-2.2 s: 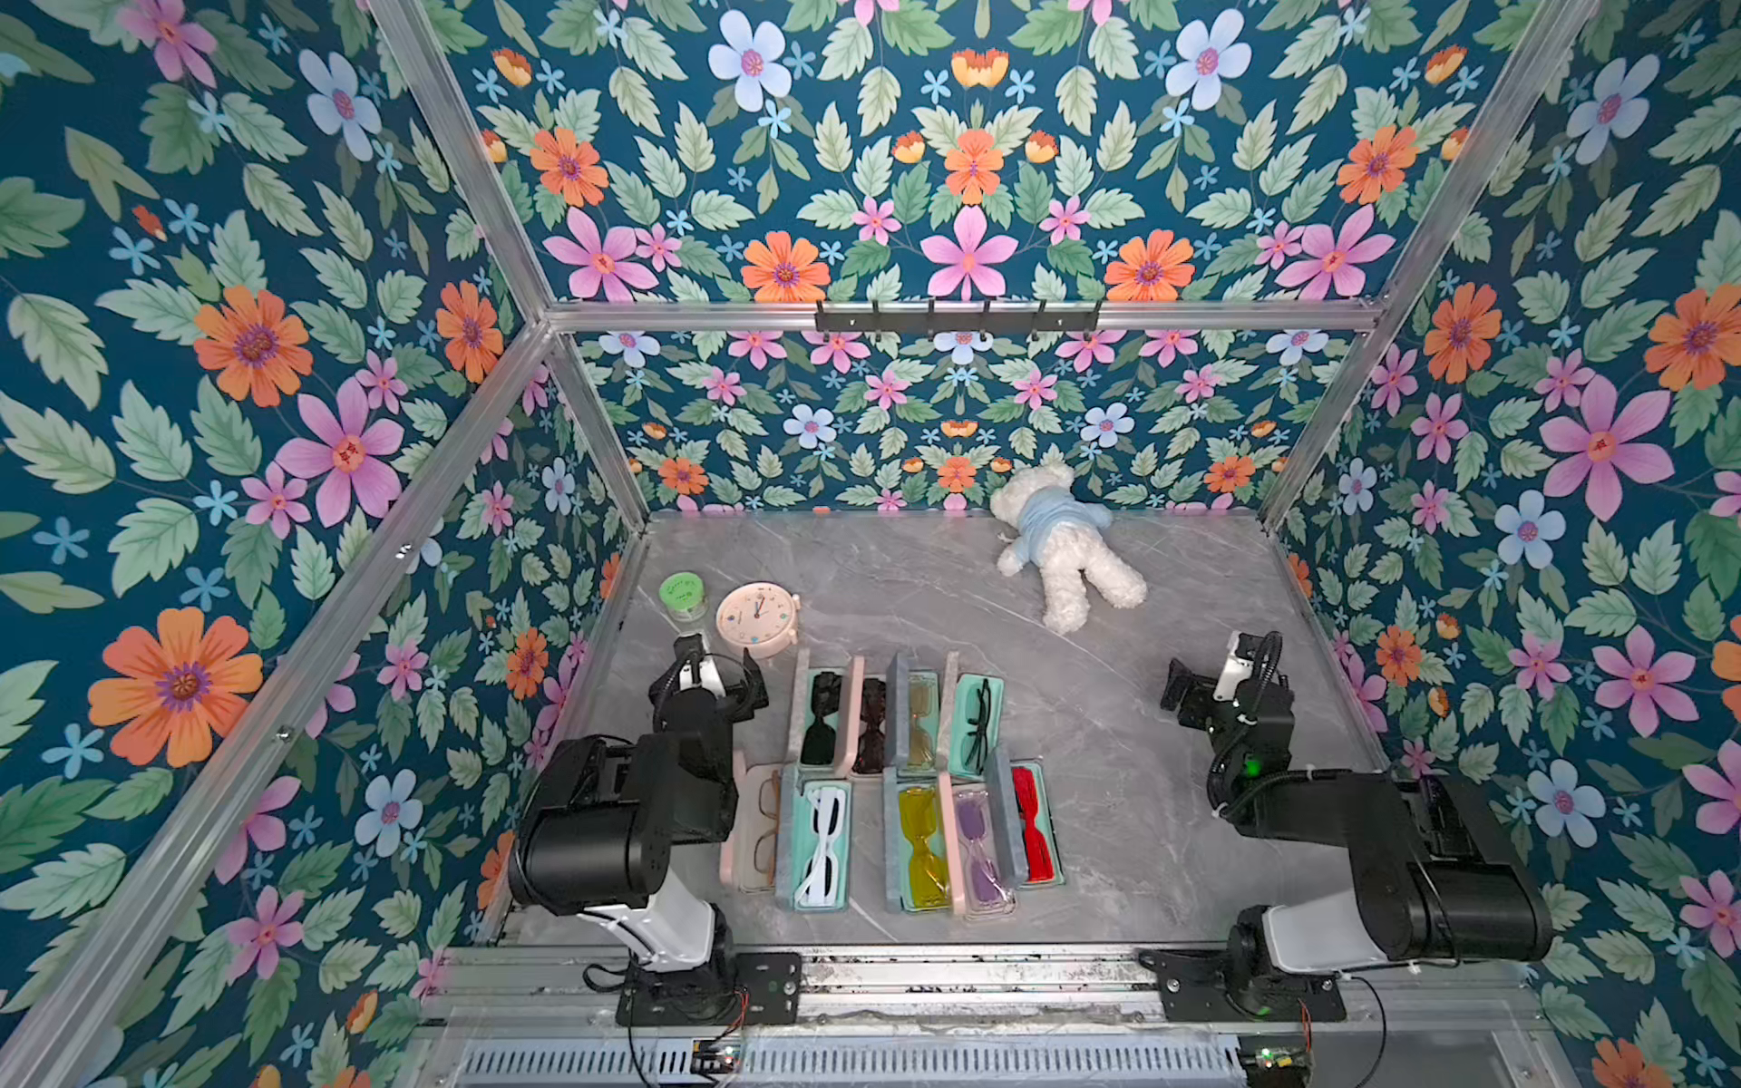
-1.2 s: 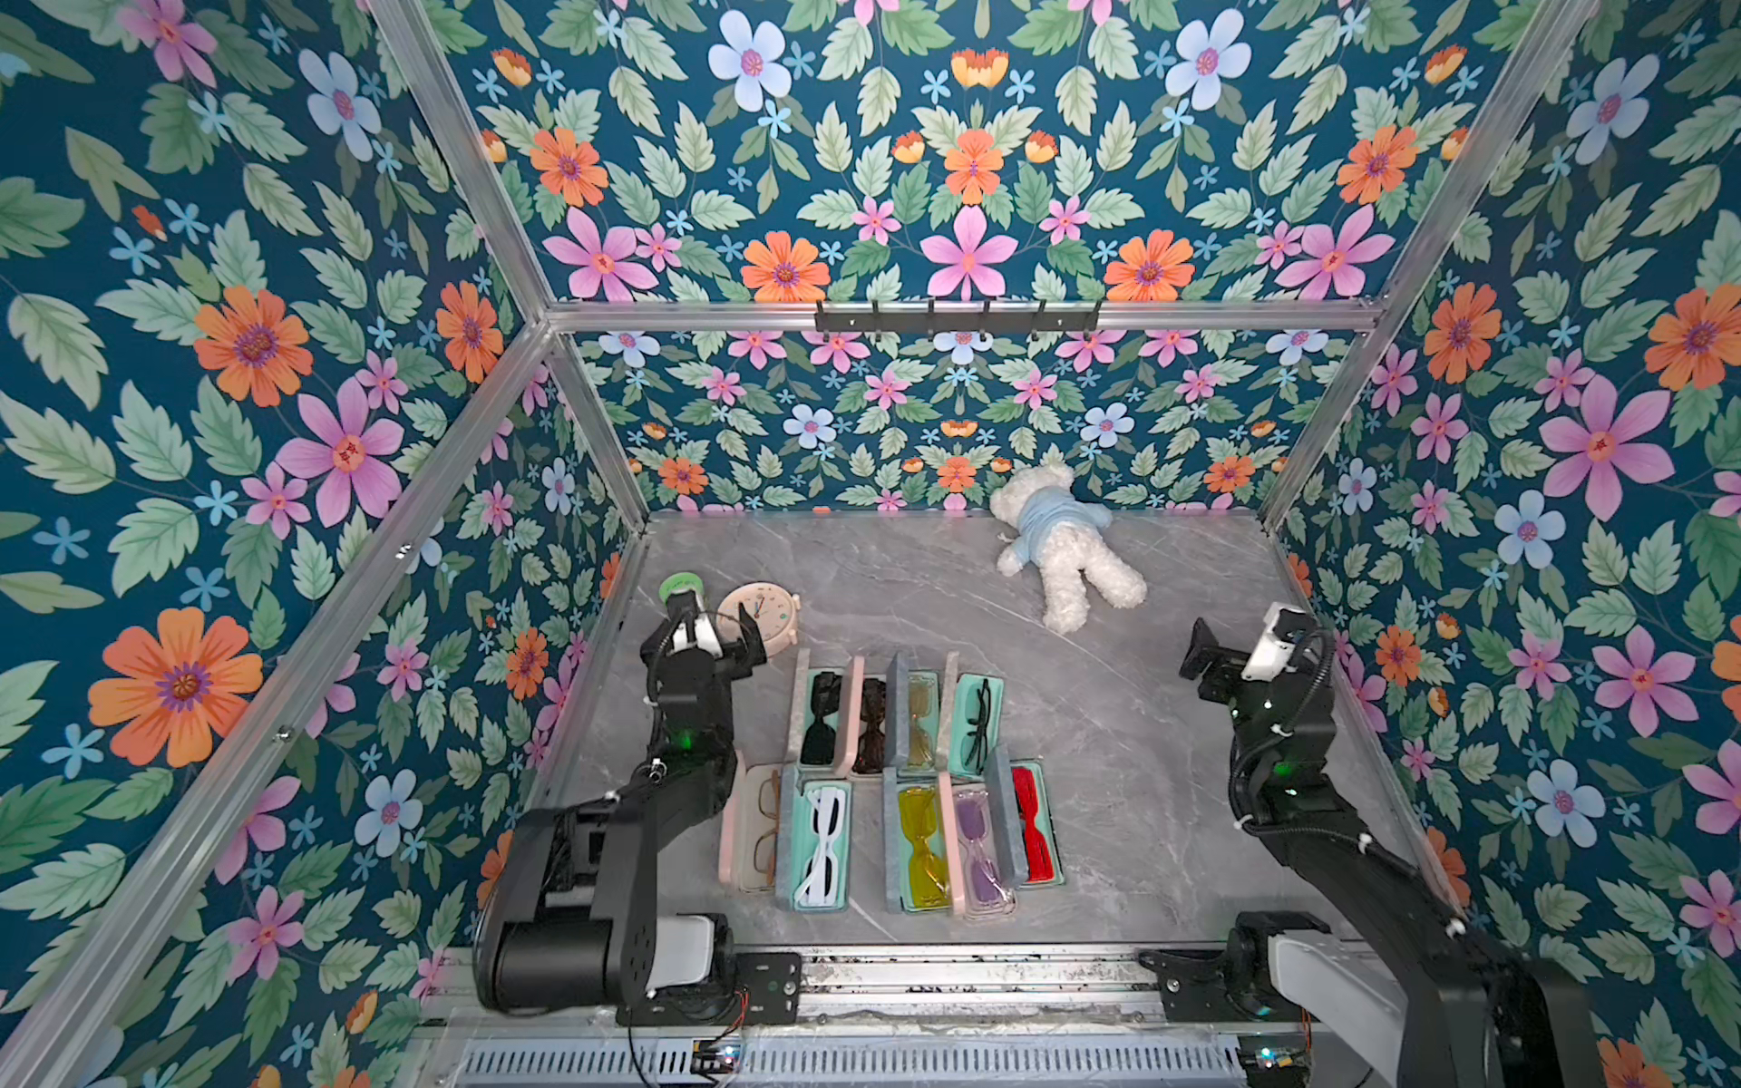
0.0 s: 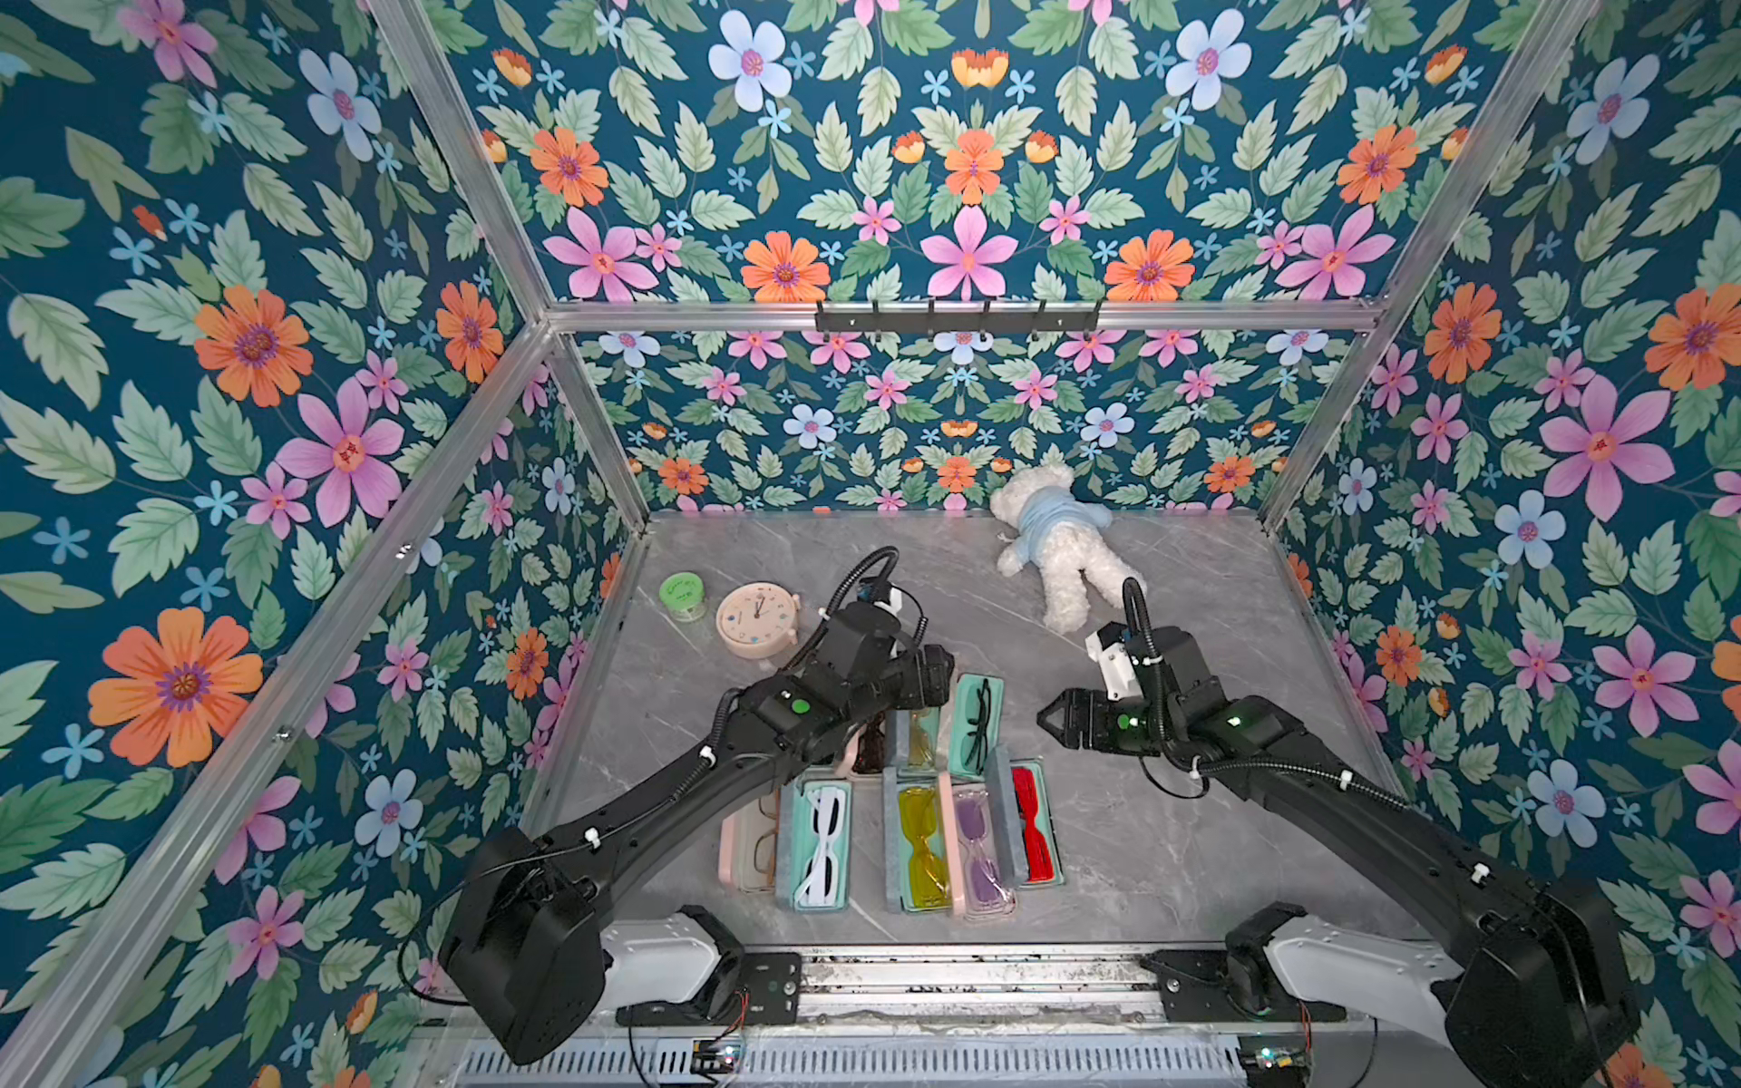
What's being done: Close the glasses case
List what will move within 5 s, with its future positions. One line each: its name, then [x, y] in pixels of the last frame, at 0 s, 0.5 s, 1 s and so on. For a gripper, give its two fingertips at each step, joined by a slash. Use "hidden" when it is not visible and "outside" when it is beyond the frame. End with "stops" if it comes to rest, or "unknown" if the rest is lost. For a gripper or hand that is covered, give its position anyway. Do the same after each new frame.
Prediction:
grey case with red glasses: [1028, 821] [1028, 821] [1028, 821] [1028, 821] [1033, 821] [1043, 821] [1052, 821] [1061, 820] stops
left gripper: [919, 658]/[952, 658] [985, 734]/[1004, 740] [1003, 786]/[1017, 789] [1007, 804]/[1020, 805] [1014, 806]/[1028, 806] [1024, 802]/[1037, 802] [1033, 799]/[1046, 799] [1041, 798]/[1052, 798] stops
right gripper: [1039, 713]/[1058, 734] [1061, 794]/[1077, 813] [1055, 822]/[1070, 836] [1050, 826]/[1063, 839] [1052, 825]/[1065, 839] [1062, 822]/[1073, 837] [1071, 818]/[1082, 835] [1080, 817]/[1089, 833] [1087, 815]/[1096, 832] stops

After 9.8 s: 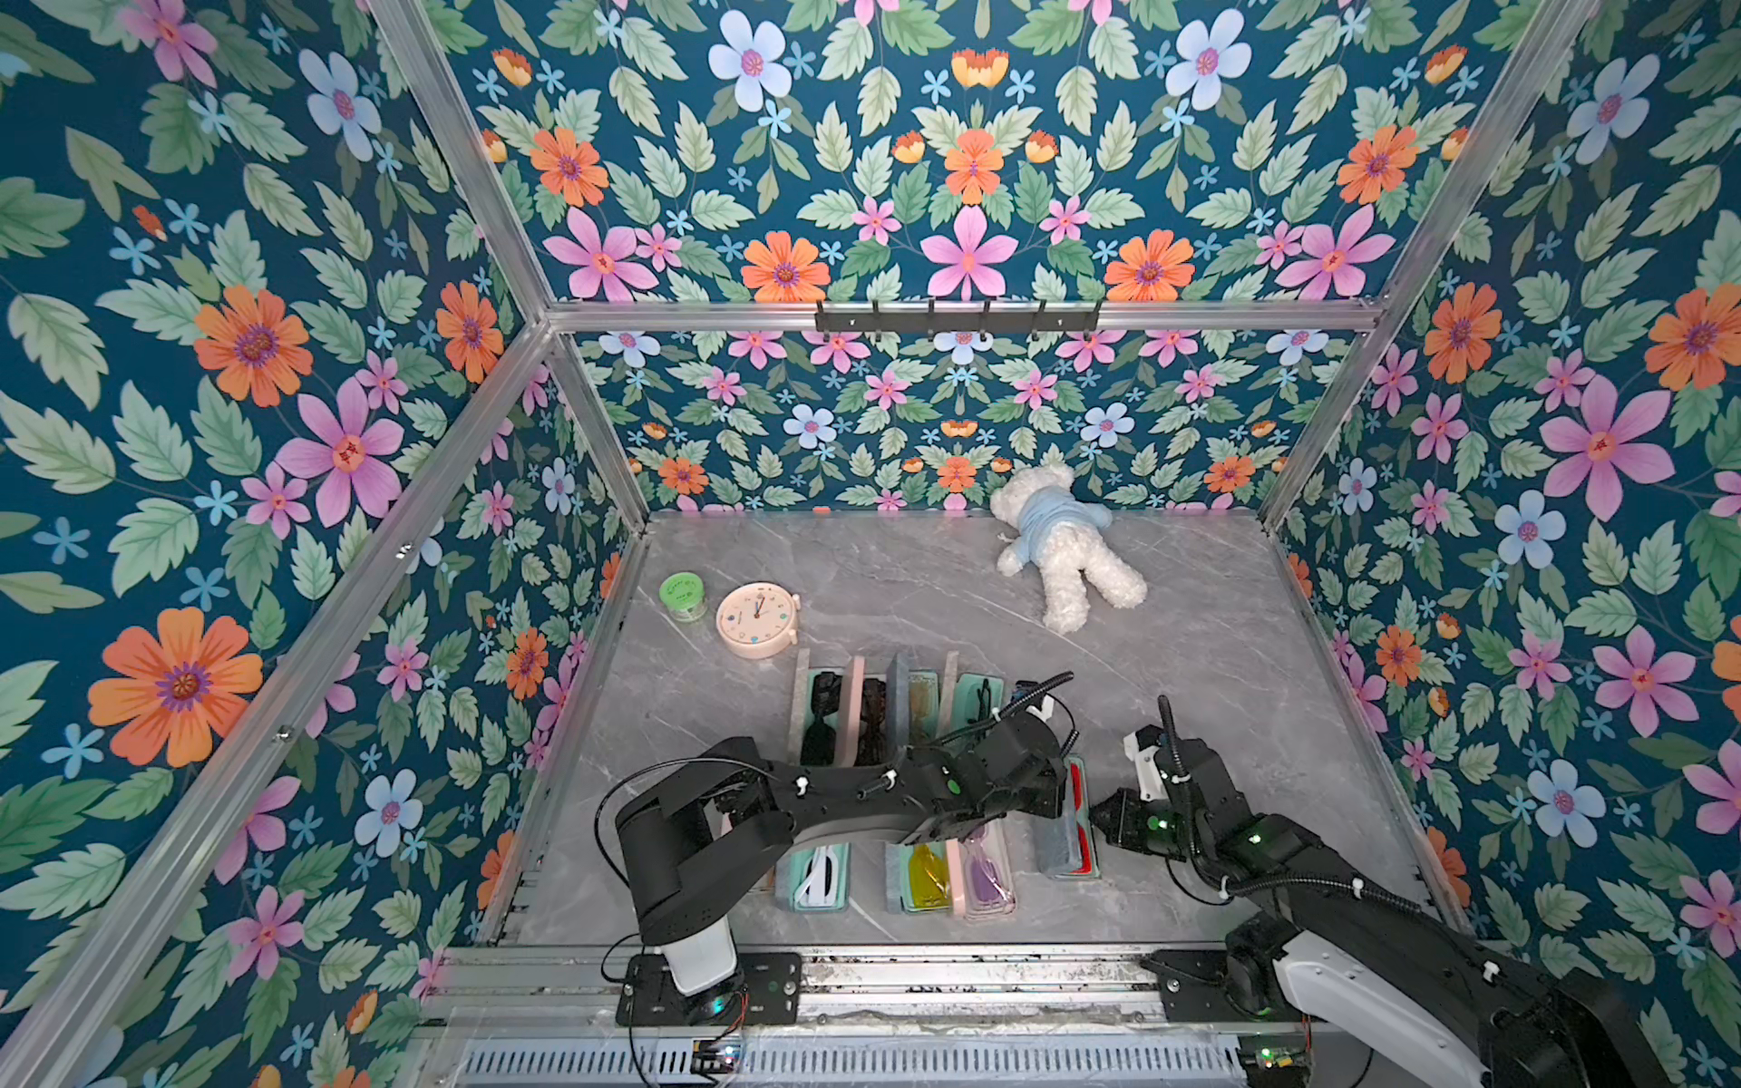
left gripper: [1053, 802]/[1064, 802] [1055, 802]/[1066, 802] [1058, 802]/[1069, 802] [1053, 811]/[1064, 811] [1050, 816]/[1061, 816] [1024, 802]/[1041, 785] [944, 794]/[971, 748] [914, 827]/[941, 786] [936, 832]/[958, 794] [944, 843]/[963, 805] [960, 853]/[976, 819]
right gripper: [1088, 811]/[1096, 824] [1088, 808]/[1096, 821] [1088, 808]/[1096, 821] [1088, 808]/[1096, 821] [1101, 800]/[1109, 816] [1083, 798]/[1100, 823] [1036, 813]/[1069, 854] [1023, 792]/[1047, 846] [1012, 792]/[1045, 849] [1050, 786]/[1072, 835] [999, 831]/[1020, 861]

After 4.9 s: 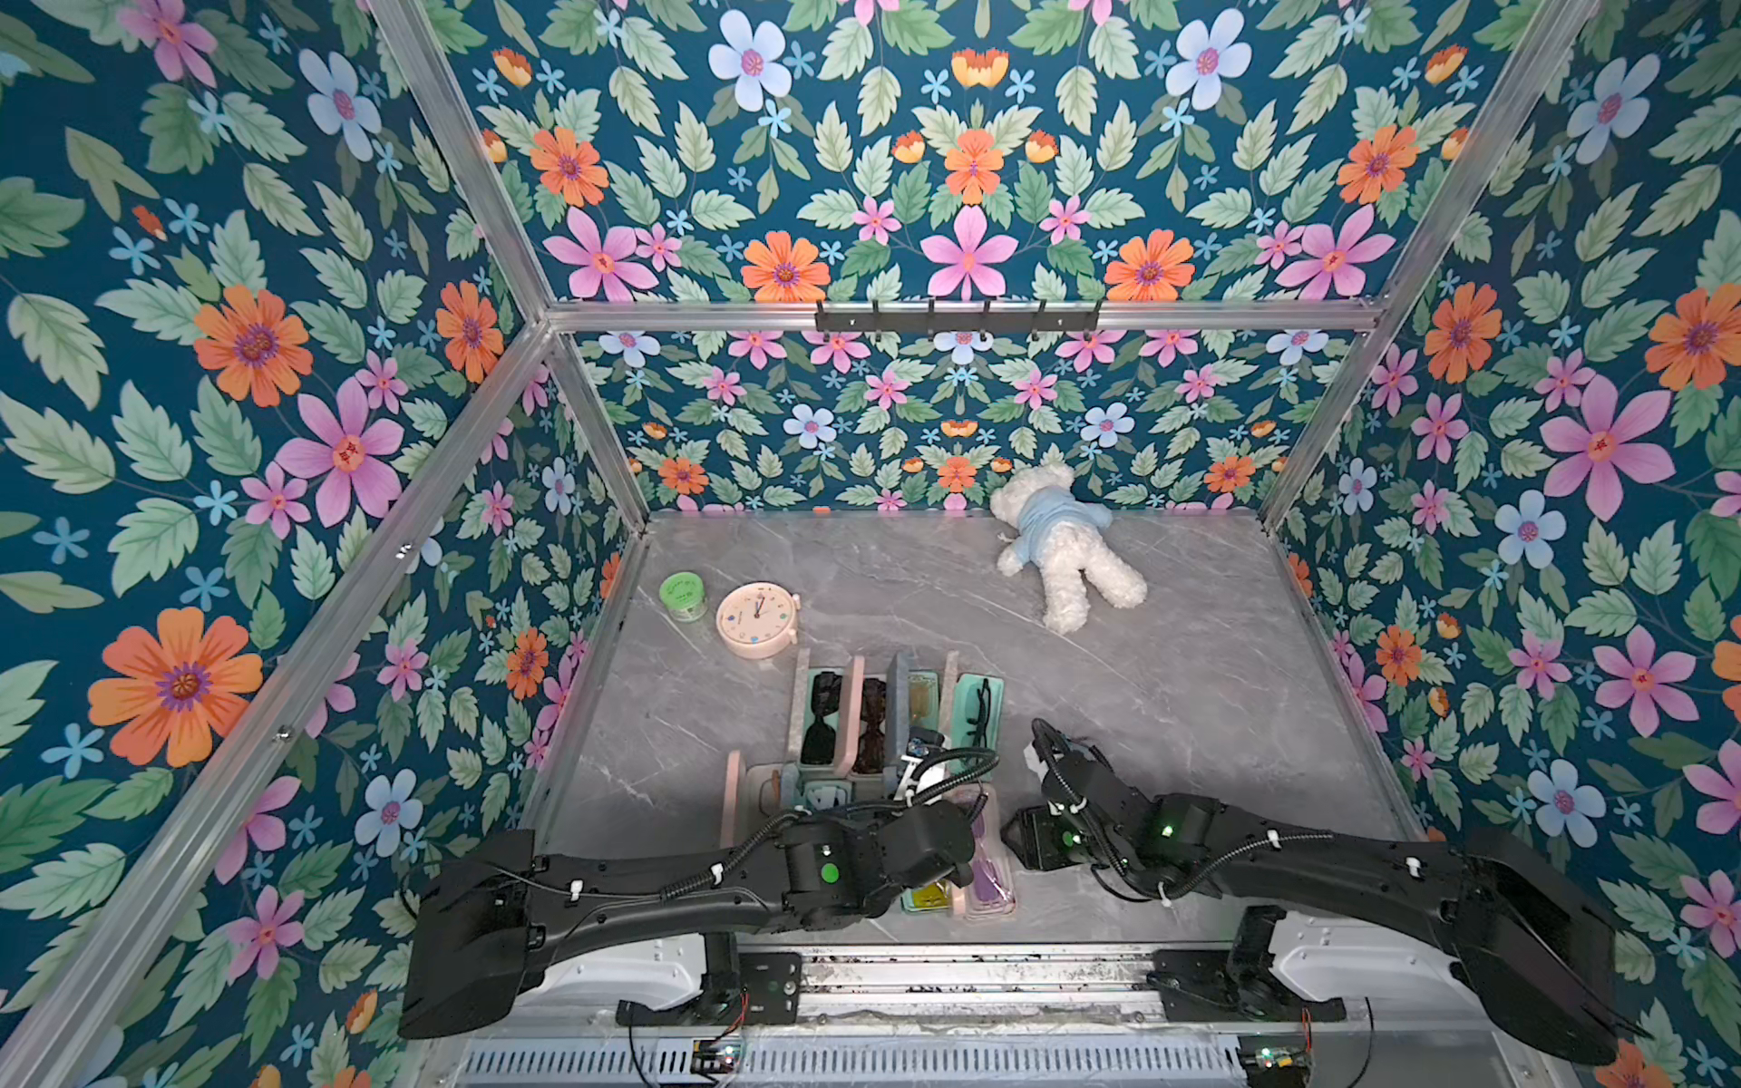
pink case with purple glasses: [977, 846] [977, 846] [977, 846] [977, 846] [977, 846] [977, 847] [979, 848] [982, 849] [984, 849] [1015, 846] [1033, 842]
left gripper: [958, 854]/[974, 819] [969, 849]/[982, 821] [969, 846]/[984, 817] [966, 852]/[981, 824] [962, 862]/[973, 839] [969, 863]/[980, 845] [978, 865]/[988, 848] [988, 865]/[999, 849] [999, 863]/[1010, 846] [1008, 860]/[1021, 825] [1003, 853]/[1025, 799]
right gripper: [1001, 830]/[1023, 860] [990, 838]/[1009, 865] [992, 838]/[1011, 867] [993, 838]/[1012, 868] [995, 840]/[1012, 868] [996, 840]/[1013, 868] [996, 840]/[1014, 868] [1000, 840]/[1017, 870] [1008, 840]/[1022, 870] [1033, 826]/[1053, 861] [1055, 824]/[1077, 860]

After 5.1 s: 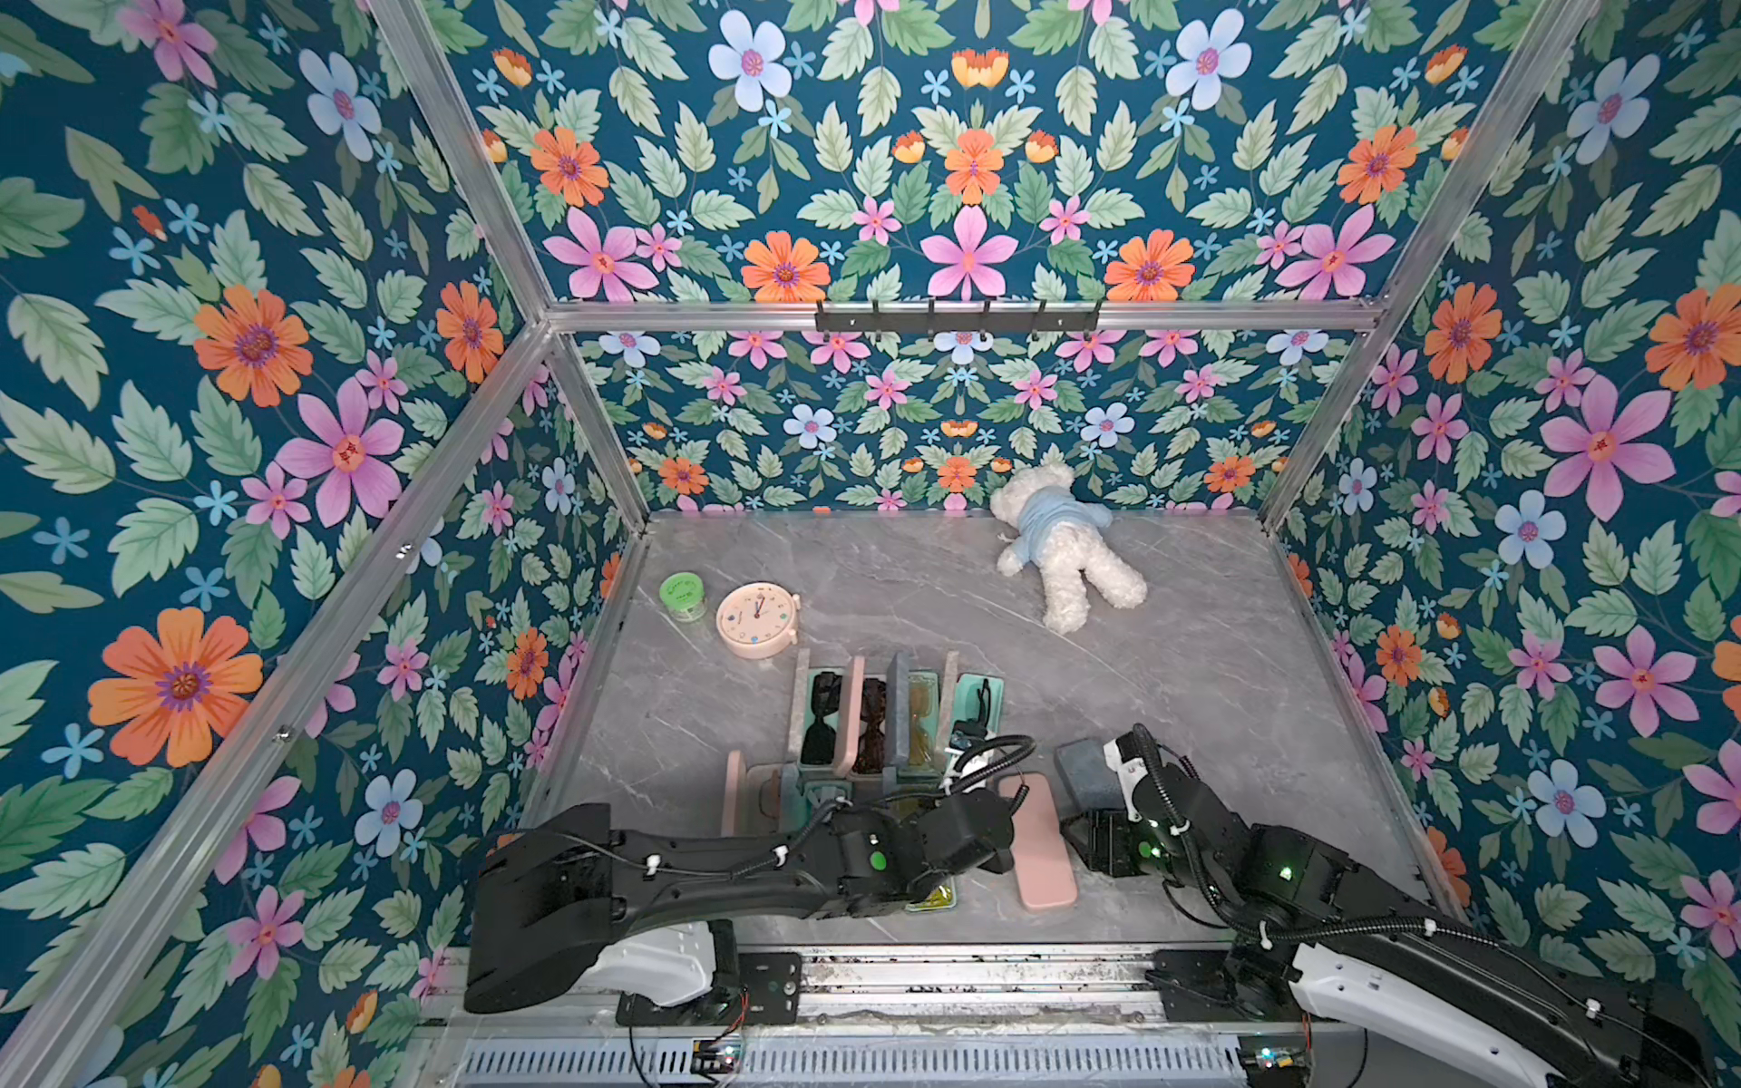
pink case with purple glasses: [1036, 840] [1036, 840] [1041, 830] [1073, 802] stops
grey case with yellow glasses: [919, 843] [919, 843] [919, 843] [919, 843] [919, 843] [919, 843] [922, 843] [926, 843] [941, 844] [963, 846] [992, 851]
left gripper: [1001, 851]/[1026, 792] [932, 841]/[954, 789] [912, 846]/[929, 791] [914, 846]/[933, 792] [913, 847]/[932, 796] [908, 852]/[924, 806] [908, 858]/[924, 813] [913, 859]/[927, 819] [921, 863]/[935, 820] [929, 869]/[945, 816] [947, 875]/[966, 816]
right gripper: [1061, 824]/[1083, 860] [1010, 837]/[1032, 890] [951, 797]/[985, 846] [998, 785]/[1036, 839] [971, 831]/[992, 864] [934, 842]/[955, 872] [939, 837]/[958, 868] [945, 836]/[964, 868] [958, 834]/[976, 868] [984, 833]/[998, 868] [1009, 835]/[1022, 868]

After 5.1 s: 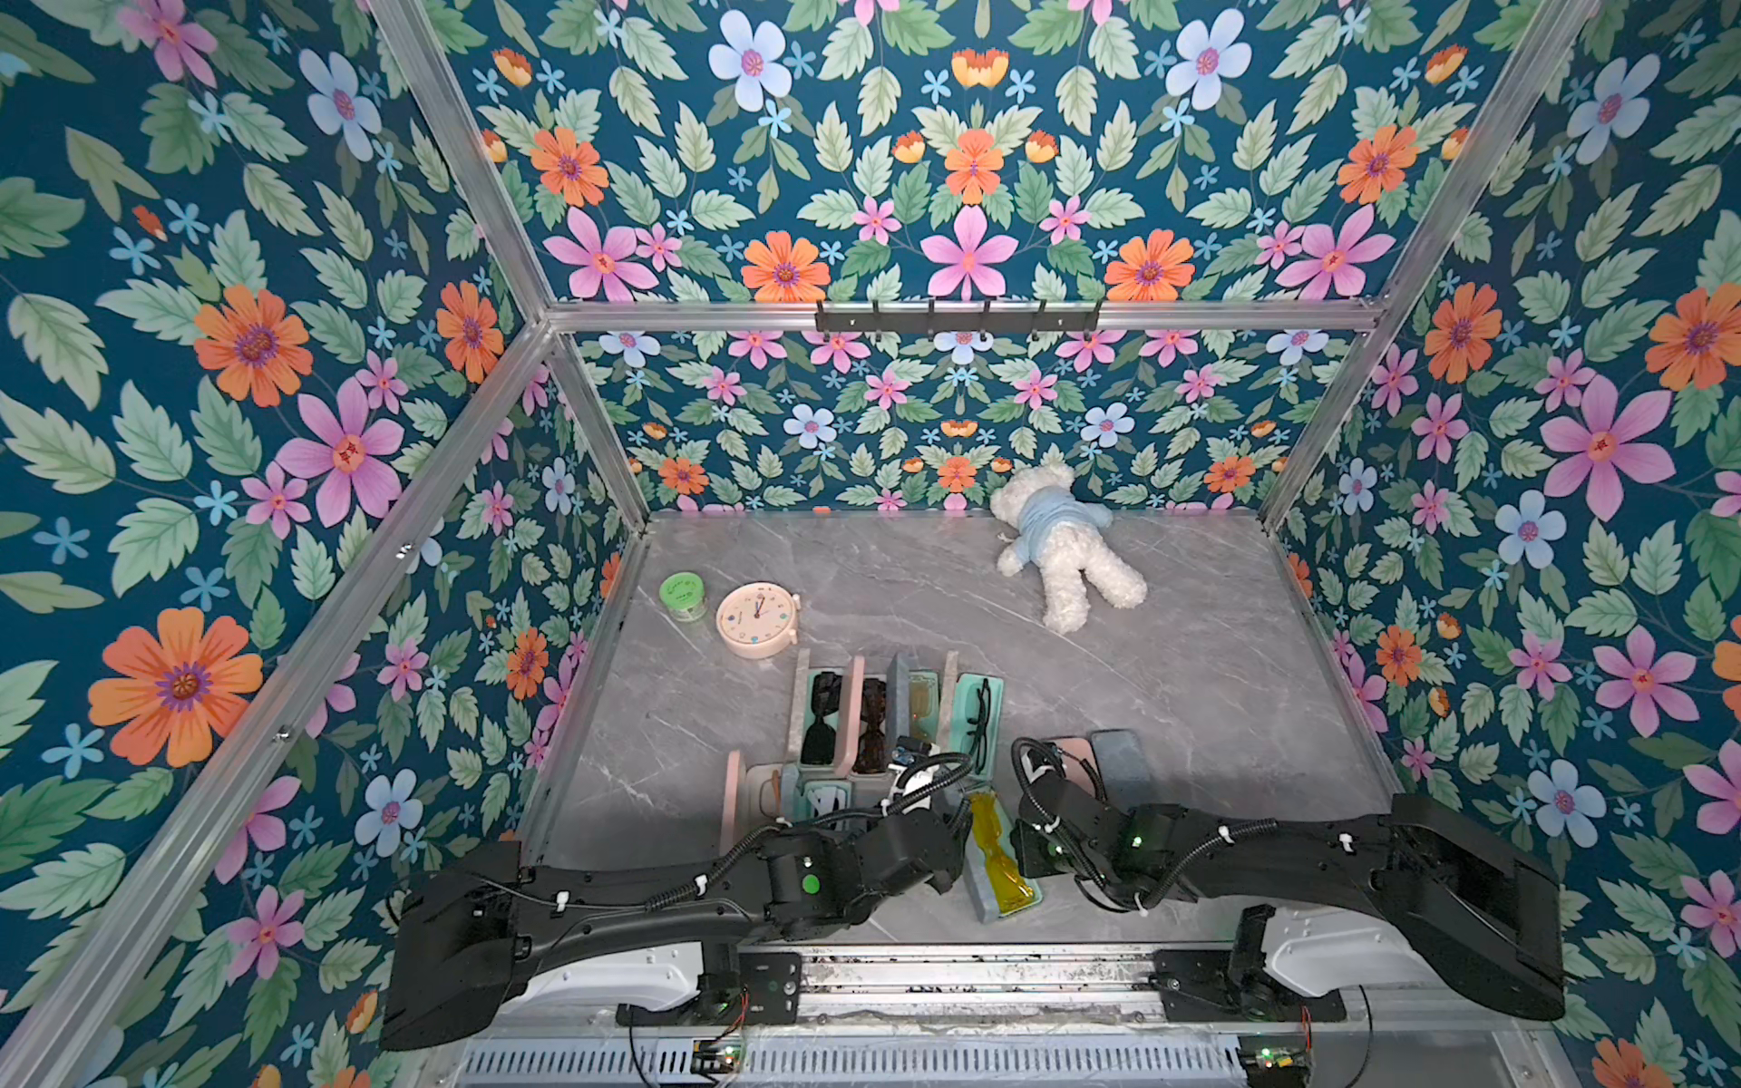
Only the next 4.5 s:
left gripper: [949, 876]/[969, 816] [955, 876]/[974, 819] [959, 872]/[978, 822] [965, 868]/[982, 824] [962, 871]/[981, 821] [965, 870]/[983, 820] [975, 868]/[990, 822] [984, 866]/[998, 823] [992, 863]/[1006, 820] [1002, 861]/[1019, 814]

